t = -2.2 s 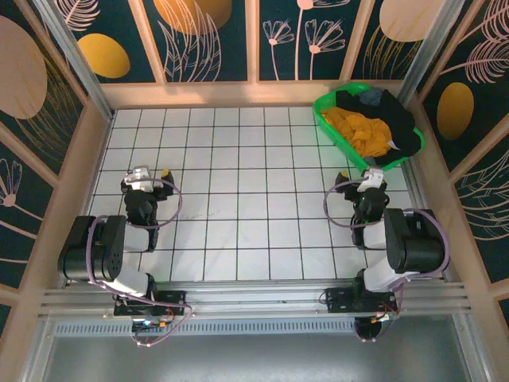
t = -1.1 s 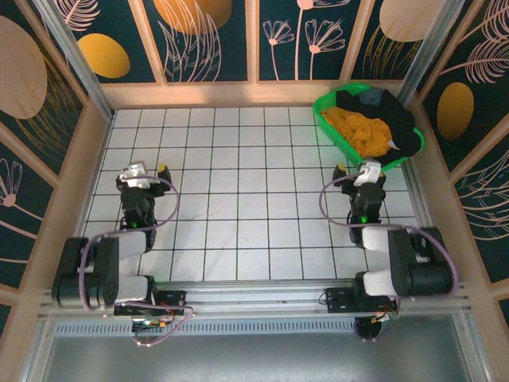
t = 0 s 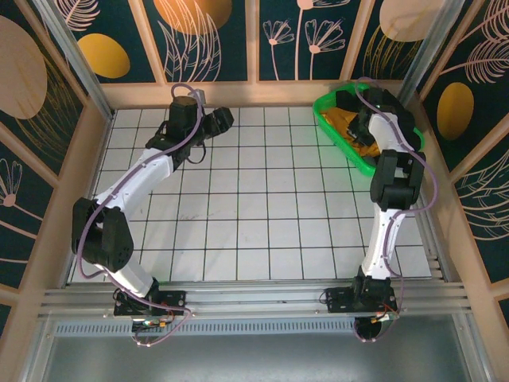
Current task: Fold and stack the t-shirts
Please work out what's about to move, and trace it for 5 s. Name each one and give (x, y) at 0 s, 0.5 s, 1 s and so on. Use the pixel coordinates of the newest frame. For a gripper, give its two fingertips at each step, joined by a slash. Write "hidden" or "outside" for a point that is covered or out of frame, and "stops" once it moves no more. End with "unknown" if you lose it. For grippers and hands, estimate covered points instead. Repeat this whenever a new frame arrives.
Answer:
orange t-shirt: (360, 131) (313, 143) (267, 155) (221, 167) (220, 165) (219, 163) (219, 156) (226, 129) (208, 110) (215, 118) (219, 132)
robot's left gripper: (212, 121)/(228, 114) (202, 117)/(216, 111) (173, 120)/(189, 111) (145, 137)/(165, 125) (186, 195)/(206, 187) (200, 195)/(205, 193) (191, 162)/(191, 162) (149, 104)/(149, 104) (103, 71)/(103, 71) (80, 23)/(80, 23) (164, 101)/(184, 91)
robot's right gripper: (355, 136)/(359, 139) (387, 53)/(389, 54) (264, 55)/(266, 55) (200, 146)/(215, 146) (277, 149)/(292, 153) (284, 173)/(298, 177) (287, 169)/(288, 169) (300, 100)/(301, 100) (326, 69)/(326, 69) (334, 57)/(334, 57) (300, 119)/(311, 128)

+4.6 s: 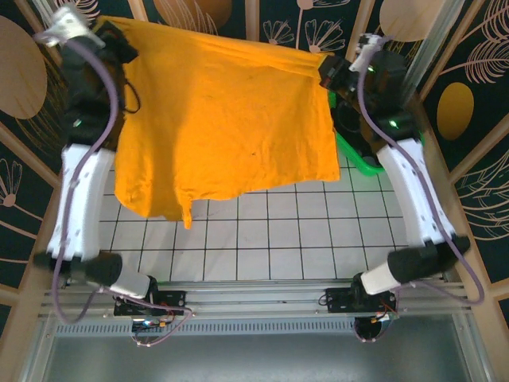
orange t-shirt: (218, 120) (220, 136) (221, 151) (223, 163) (226, 165) (227, 166) (226, 166) (228, 120) (220, 123) (216, 137) (223, 145)
robot's left gripper: (104, 24)/(104, 24) (165, 112)/(186, 102) (156, 151)/(174, 138) (154, 166)/(172, 152) (150, 187)/(168, 174) (155, 217)/(171, 205) (164, 203)/(164, 203) (141, 104)/(141, 104) (69, 56)/(69, 56) (109, 60)/(109, 60) (86, 49)/(86, 49)
robot's right gripper: (324, 61)/(324, 61) (302, 129)/(313, 138) (314, 171)/(328, 176) (317, 175)/(325, 178) (327, 177)/(327, 177) (329, 175)/(329, 175) (327, 176)/(327, 176) (325, 90)/(325, 90) (361, 56)/(361, 56) (325, 58)/(325, 58) (337, 58)/(337, 59)

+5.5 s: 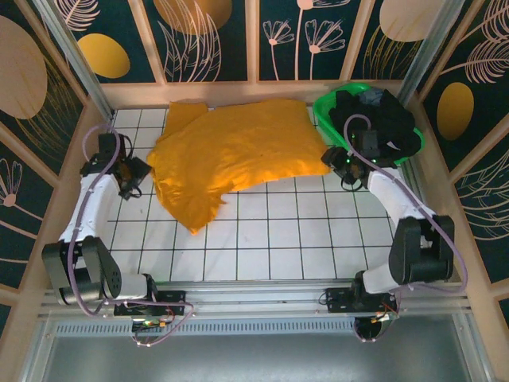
orange t-shirt: (231, 153) (231, 152) (229, 152) (229, 158) (229, 160) (229, 160) (230, 166) (233, 176) (236, 175) (238, 168) (238, 167)
robot's left gripper: (130, 187)/(142, 170) (179, 222)/(192, 215) (186, 239)/(196, 235) (172, 239)/(172, 239) (166, 227)/(166, 227) (166, 226)/(166, 226) (162, 228)/(162, 228) (158, 241)/(158, 241) (159, 223)/(159, 223) (164, 178)/(164, 178) (167, 167)/(167, 167)
robot's right gripper: (326, 158)/(338, 169) (328, 169)/(341, 179) (325, 171)/(339, 180) (330, 179)/(342, 187) (322, 191)/(334, 196) (323, 188)/(330, 191) (328, 197)/(328, 197) (337, 221)/(337, 221) (336, 218)/(336, 218) (329, 186)/(329, 186) (330, 179)/(330, 179)

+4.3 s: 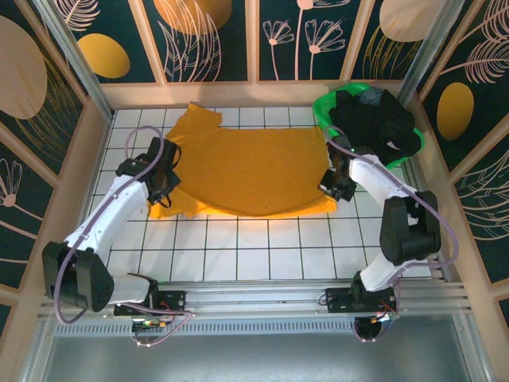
orange t-shirt: (238, 169) (238, 167) (238, 166) (237, 167) (236, 171) (234, 176) (231, 189) stops
robot's left gripper: (163, 188)/(163, 188) (166, 171)/(166, 171) (165, 167)/(165, 167) (163, 167)/(170, 164) (158, 188)/(164, 182) (154, 204)/(158, 200) (144, 220)/(152, 210) (172, 229)/(181, 217) (180, 226)/(186, 215) (188, 214)/(188, 213) (202, 192)/(202, 192)
robot's right gripper: (331, 197)/(331, 197) (329, 179)/(329, 179) (329, 178)/(329, 178) (324, 170)/(333, 175) (324, 180)/(331, 183) (319, 193)/(324, 195) (314, 209)/(324, 213) (279, 183)/(292, 186) stops

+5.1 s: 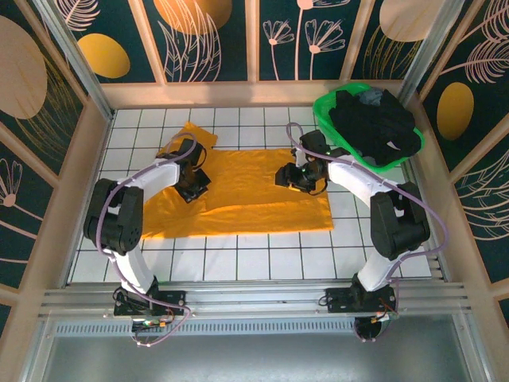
orange t-shirt: (231, 189) (231, 189) (231, 189) (226, 191) (216, 197) stops
robot's left gripper: (202, 193)/(202, 193) (208, 192)/(208, 192) (184, 193)/(193, 187) (159, 213)/(164, 207) (136, 192)/(142, 184) (161, 130)/(167, 124) (166, 127)/(175, 120) (172, 132)/(180, 128) (177, 132)/(177, 132) (173, 120)/(173, 120) (175, 124)/(175, 124)
robot's right gripper: (277, 184)/(289, 187) (278, 183)/(290, 187) (289, 200)/(301, 203) (293, 215)/(305, 218) (279, 203)/(292, 206) (284, 142)/(296, 146) (284, 141)/(295, 146) (284, 143)/(296, 148) (286, 145)/(297, 150) (301, 153)/(309, 157) (303, 155)/(310, 157)

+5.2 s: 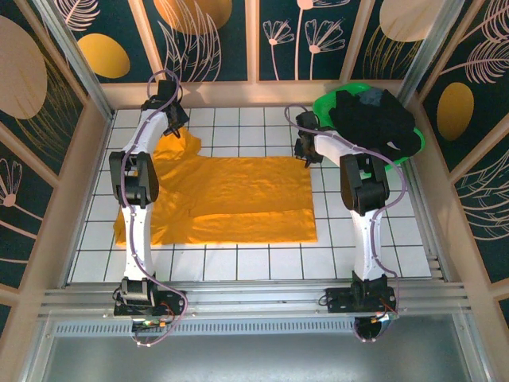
orange t-shirt: (216, 197) (217, 203) (217, 209) (217, 213) (217, 214) (217, 215) (218, 209) (220, 198) (224, 188) (231, 184) (234, 183)
robot's left gripper: (176, 124)/(176, 124) (171, 134)/(171, 134) (145, 164)/(145, 164) (130, 199)/(130, 199) (130, 209)/(130, 209) (131, 222)/(134, 219) (138, 203)/(144, 196) (128, 204)/(131, 201) (129, 183)/(132, 179) (157, 173)/(163, 168) (181, 178)/(188, 173)
robot's right gripper: (304, 155)/(310, 157) (303, 154)/(304, 154) (304, 158)/(304, 158) (306, 184)/(306, 184) (310, 185)/(310, 185) (308, 191)/(318, 189) (293, 186)/(298, 186) (304, 185)/(309, 186) (304, 159)/(310, 160) (304, 171)/(311, 173) (309, 175)/(317, 177)

